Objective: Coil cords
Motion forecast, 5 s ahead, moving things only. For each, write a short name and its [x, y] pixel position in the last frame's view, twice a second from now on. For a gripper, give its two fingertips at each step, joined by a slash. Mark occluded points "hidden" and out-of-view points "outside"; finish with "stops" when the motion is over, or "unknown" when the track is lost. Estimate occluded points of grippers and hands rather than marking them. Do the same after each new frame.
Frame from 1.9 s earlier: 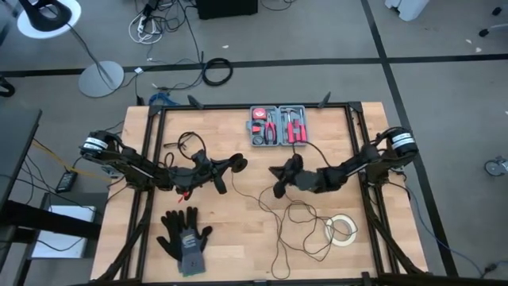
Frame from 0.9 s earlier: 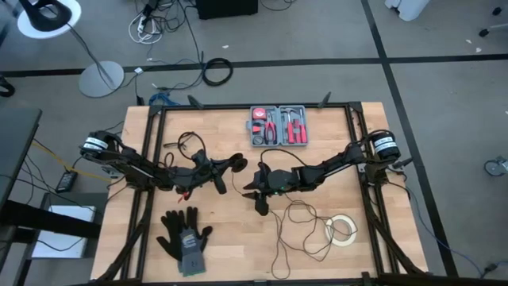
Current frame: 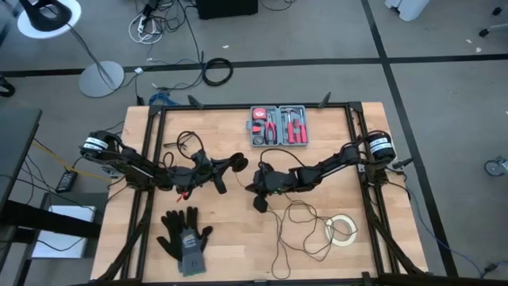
thin black cord: [297, 226] [297, 221] [297, 217] [297, 217] [298, 219] [297, 219] [297, 218] [296, 218] [296, 217] [296, 215] [295, 213]
robot's right gripper: [247, 187]/[247, 187] [255, 168]/[255, 168] [247, 155]/[247, 155] [234, 177]/[234, 177] [245, 181]/[245, 180] [258, 176]/[259, 175] [270, 179]/[270, 178] [256, 186]/[257, 181] [253, 181]/[255, 176] [255, 177]/[255, 177] [264, 154]/[264, 154]

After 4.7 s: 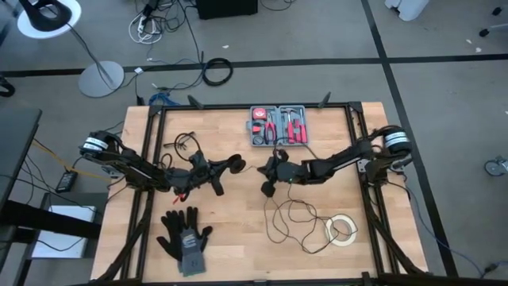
black spool: [237, 164] [241, 160] [245, 156] [242, 158] [238, 158] stops
robot's left gripper: [230, 161]/[230, 161] [236, 162]/[236, 162] [239, 153]/[239, 153] [238, 156]/[238, 156] [229, 156]/[229, 156] stops
robot's right gripper: [258, 168]/[258, 168] [261, 149]/[261, 149] [243, 173]/[243, 173] [250, 171]/[251, 169] [273, 182]/[274, 180] [269, 172]/[270, 170] [259, 171]/[260, 165] [276, 165]/[276, 165] [337, 157]/[337, 157] [342, 149]/[343, 148] [298, 162]/[300, 158]

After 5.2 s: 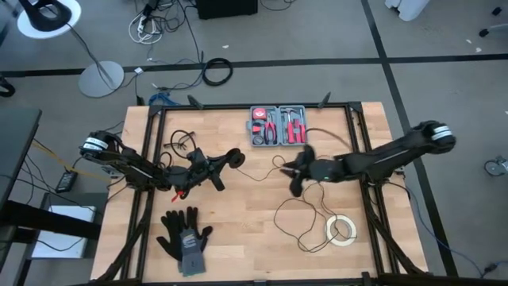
robot's right gripper: [279, 170]/[281, 166] [255, 176]/[256, 172] [250, 177]/[251, 176] [260, 159]/[260, 159] [239, 154]/[239, 154] [233, 182]/[233, 181] [252, 189]/[253, 185] [283, 186]/[285, 183] [260, 184]/[260, 180] [251, 179]/[251, 177] [262, 171]/[262, 171]

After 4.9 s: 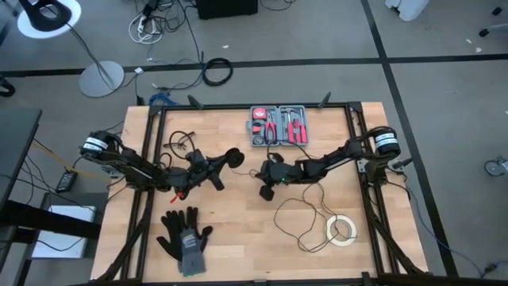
robot's right gripper: [257, 175]/[257, 175] [262, 151]/[262, 151] [232, 162]/[232, 162] [234, 185]/[234, 185] [250, 189]/[250, 188] [268, 192]/[269, 191] [249, 188]/[249, 186] [243, 187]/[244, 185] [244, 186]/[245, 182] [245, 184]/[245, 184] [254, 176]/[254, 176]

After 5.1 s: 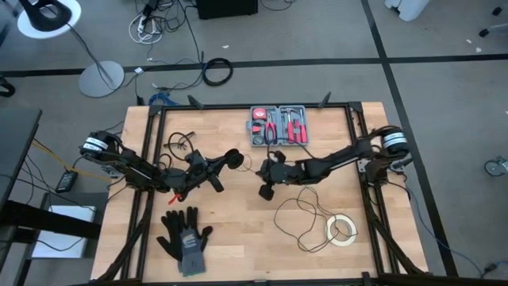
robot's right gripper: [257, 173]/[257, 173] [262, 153]/[262, 153] [247, 149]/[247, 149] [230, 163]/[230, 163] [227, 180]/[227, 180] [233, 173]/[233, 173] [232, 171]/[232, 171] [242, 174]/[242, 174] [242, 176]/[242, 176] [271, 179]/[271, 179] [259, 156]/[259, 156]

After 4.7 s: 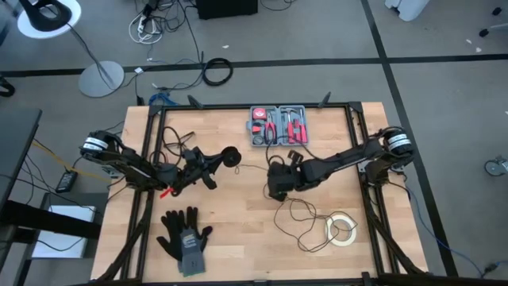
robot's right gripper: [277, 171]/[277, 171] [249, 155]/[249, 155] [239, 170]/[239, 170] [246, 173]/[246, 173] [234, 161]/[234, 161] [271, 163]/[271, 163] [294, 177]/[294, 177] [305, 168]/[305, 168] [301, 172]/[302, 169] [276, 170]/[277, 166] [237, 171]/[239, 166]

